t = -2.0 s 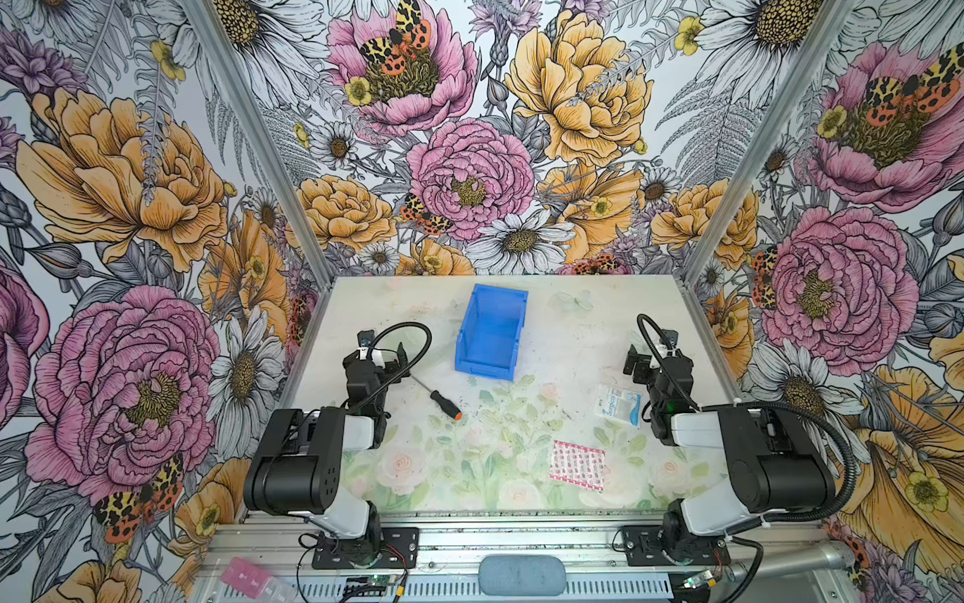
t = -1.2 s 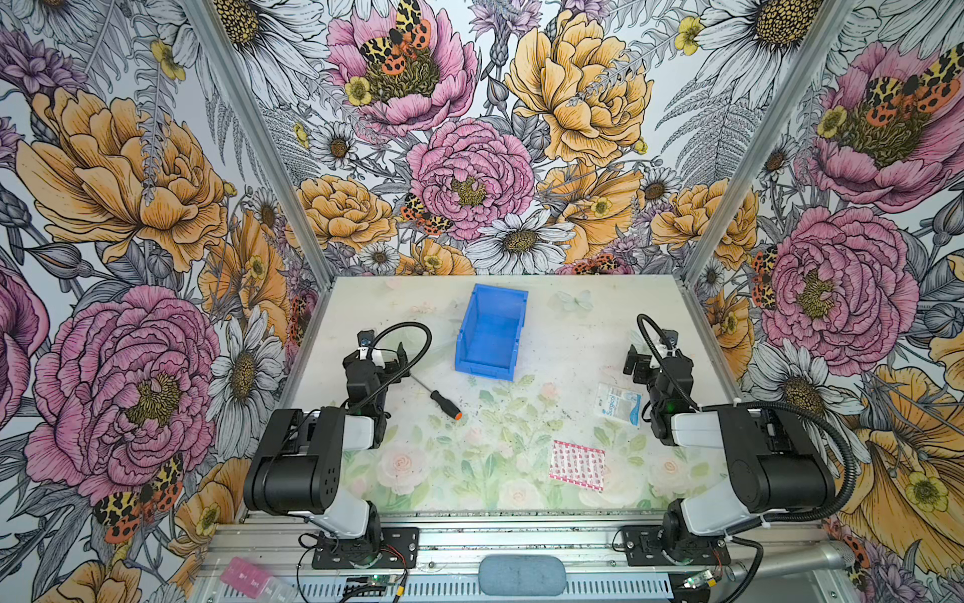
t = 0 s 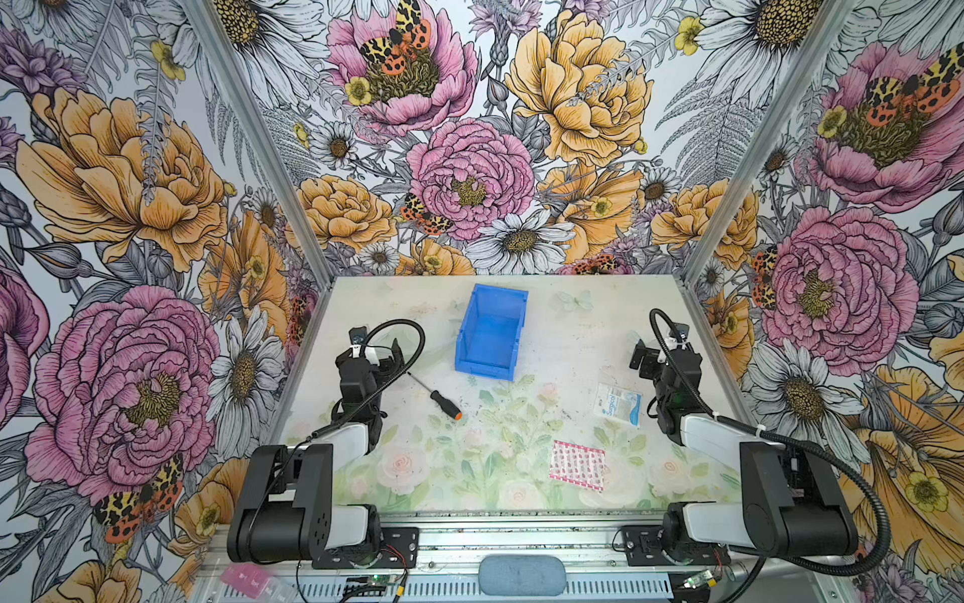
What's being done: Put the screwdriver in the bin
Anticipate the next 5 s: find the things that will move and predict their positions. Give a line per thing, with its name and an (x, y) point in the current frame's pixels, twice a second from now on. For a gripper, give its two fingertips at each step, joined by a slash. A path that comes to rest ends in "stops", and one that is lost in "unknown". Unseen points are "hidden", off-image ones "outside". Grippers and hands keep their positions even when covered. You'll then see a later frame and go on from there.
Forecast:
black and orange screwdriver: (438, 398) (438, 398) (438, 398) (438, 398) (438, 398) (439, 398) (441, 398) (446, 401) (445, 377) (464, 347) (483, 337)
left gripper: (360, 341)/(396, 339) (354, 347)/(392, 345) (349, 348)/(386, 347) (376, 368)/(409, 363) (402, 387)/(432, 379) (425, 404)/(452, 393) (436, 409)/(461, 397) (441, 410)/(455, 407) (440, 385)/(454, 382) (459, 355)/(473, 351) (478, 345)/(492, 343)
right gripper: (639, 341)/(673, 344) (651, 339)/(684, 345) (640, 351)/(670, 359) (618, 357)/(640, 367) (596, 362)/(609, 376) (578, 366)/(584, 383) (576, 366)/(583, 383) (575, 363)/(583, 380) stops

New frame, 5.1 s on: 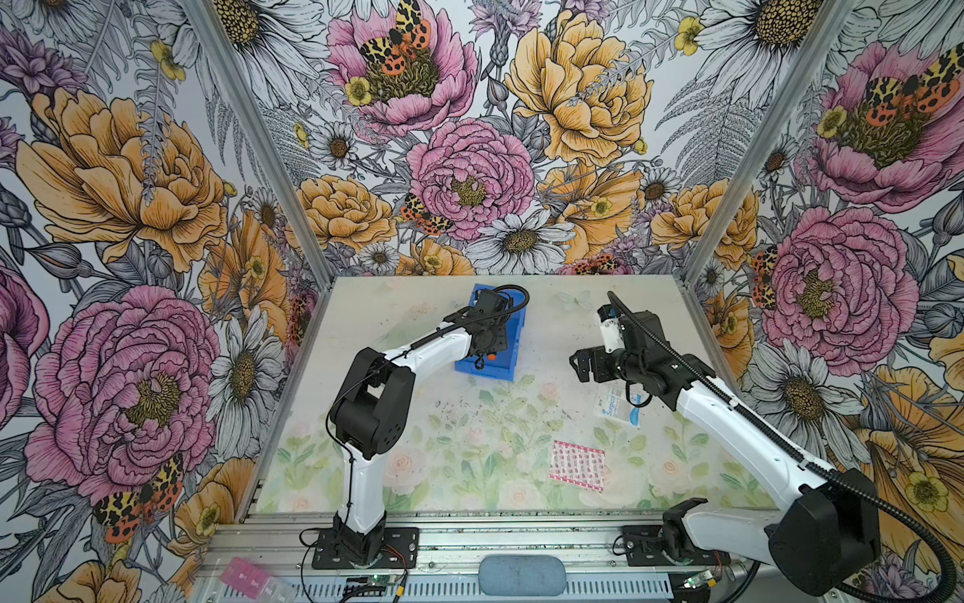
left gripper: (482, 344)/(496, 342) (483, 346)/(498, 344) (485, 348)/(500, 347) (472, 343)/(493, 342) (459, 339)/(486, 338) (438, 339)/(470, 339) (387, 363)/(421, 363) (355, 380)/(392, 379) (354, 387)/(392, 386) (348, 374)/(386, 372) (356, 362)/(393, 360)
right gripper: (572, 357)/(581, 375) (572, 357)/(581, 375) (572, 357)/(581, 375) (577, 355)/(586, 374) (581, 352)/(590, 372) (590, 353)/(600, 373) (618, 369)/(634, 382) (635, 381)/(659, 388) (637, 389)/(673, 390) (631, 377)/(666, 378) (627, 364)/(662, 366)

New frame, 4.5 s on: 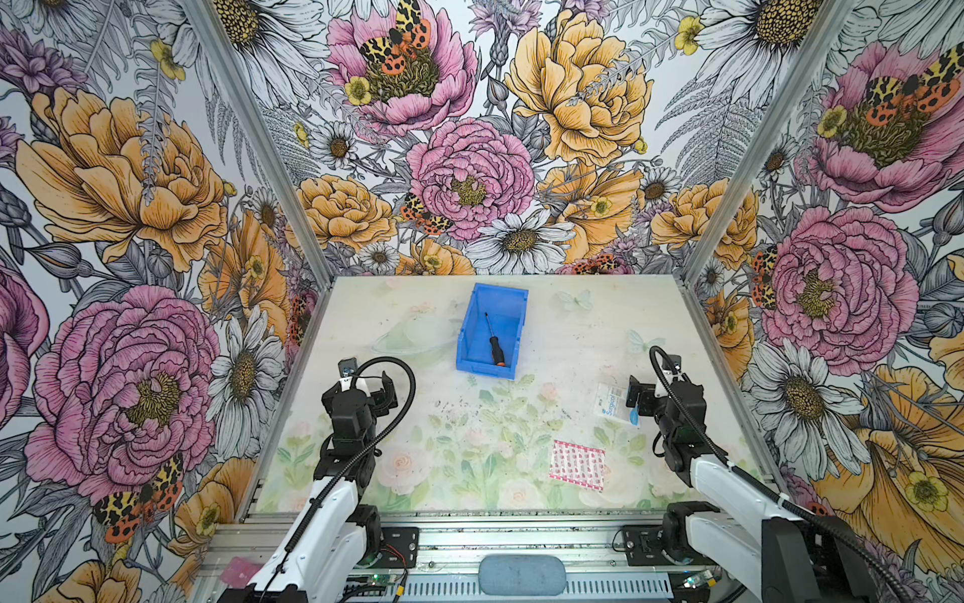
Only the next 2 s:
left gripper: (348, 374)/(386, 372) (356, 362)/(393, 360) (364, 350)/(401, 348) stops
right gripper: (631, 377)/(666, 378) (627, 364)/(662, 366) (624, 352)/(658, 353) stops

